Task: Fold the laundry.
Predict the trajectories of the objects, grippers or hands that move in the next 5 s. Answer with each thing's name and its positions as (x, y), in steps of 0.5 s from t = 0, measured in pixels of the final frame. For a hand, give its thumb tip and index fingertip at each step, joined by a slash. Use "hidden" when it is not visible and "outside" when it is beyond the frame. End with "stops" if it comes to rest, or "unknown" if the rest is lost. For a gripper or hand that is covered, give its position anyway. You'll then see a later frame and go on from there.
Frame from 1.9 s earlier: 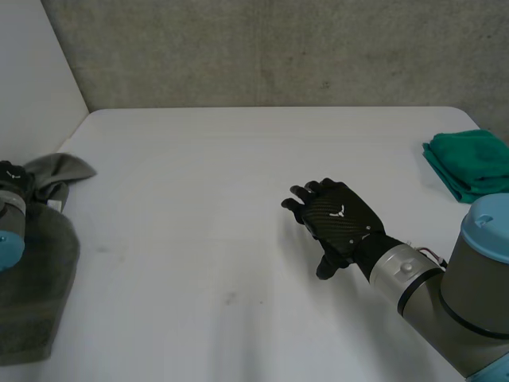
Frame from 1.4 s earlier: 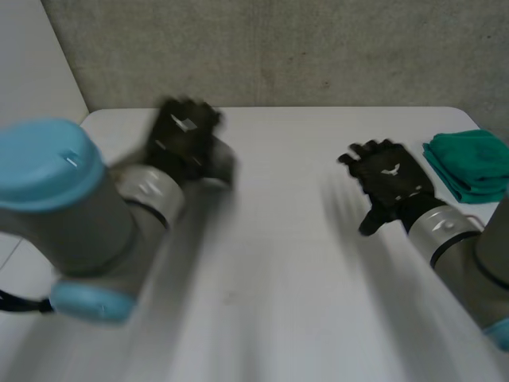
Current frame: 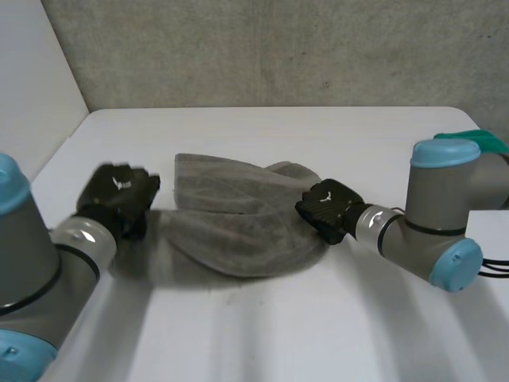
gray towel: (235, 219) (195, 163) (175, 147) (227, 159) (261, 210) (277, 230) (286, 229) (292, 228) (282, 223) (260, 211) (241, 180)
left robot hand: (138, 234)/(154, 195) (118, 95)/(138, 57) (115, 17)/(147, 4) (70, 44)/(80, 16) (132, 150)/(141, 99) (146, 230)/(159, 181) (150, 239)/(165, 202) (158, 214)/(173, 188) (150, 192)/(166, 166) (133, 157)/(150, 124) (103, 95)/(116, 59)
right robot hand: (332, 240)/(299, 209) (342, 255)/(306, 193) (296, 232)/(302, 213) (398, 111)/(388, 91) (375, 185)/(356, 141) (389, 226)/(362, 172) (398, 243)/(371, 187) (395, 248)/(368, 192) (386, 235)/(358, 184) (361, 224)/(336, 186) (352, 189)/(338, 168)

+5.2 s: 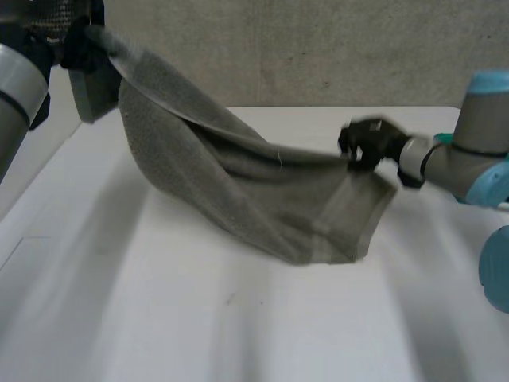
gray towel: (235, 163) (254, 95) (260, 184) (256, 217) (247, 214) (240, 198) (245, 132) (251, 67) (256, 85) (259, 199) (262, 199)
left robot hand: (87, 65)/(99, 29) (95, 56)/(102, 28) (115, 194)/(128, 166) (121, 229)/(134, 203) (118, 194)/(126, 171) (111, 157)/(116, 136) (90, 105)/(98, 86) (68, 53)/(79, 36) (71, 84)/(81, 67) (101, 205)/(106, 186) (97, 197)/(101, 180)
right robot hand: (355, 166)/(345, 153) (383, 69)/(377, 52) (375, 203)/(364, 186) (376, 254)/(364, 238) (384, 251)/(374, 233) (393, 232)/(384, 214) (408, 148)/(400, 132) (424, 64)/(416, 51) (421, 96)/(412, 84) (398, 262)/(387, 247) (401, 272)/(387, 243)

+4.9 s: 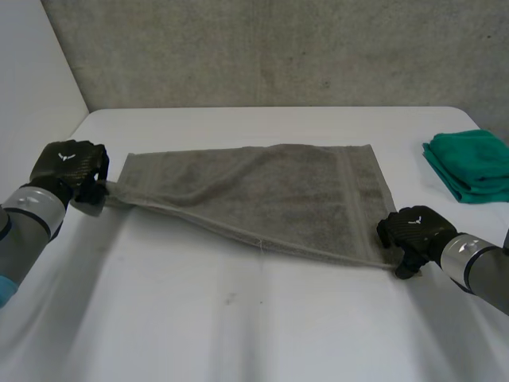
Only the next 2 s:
right robot hand: (401, 274)/(387, 244) (400, 265)/(387, 237) (378, 274)/(363, 243) (378, 266)/(364, 237) (383, 247)/(374, 234)

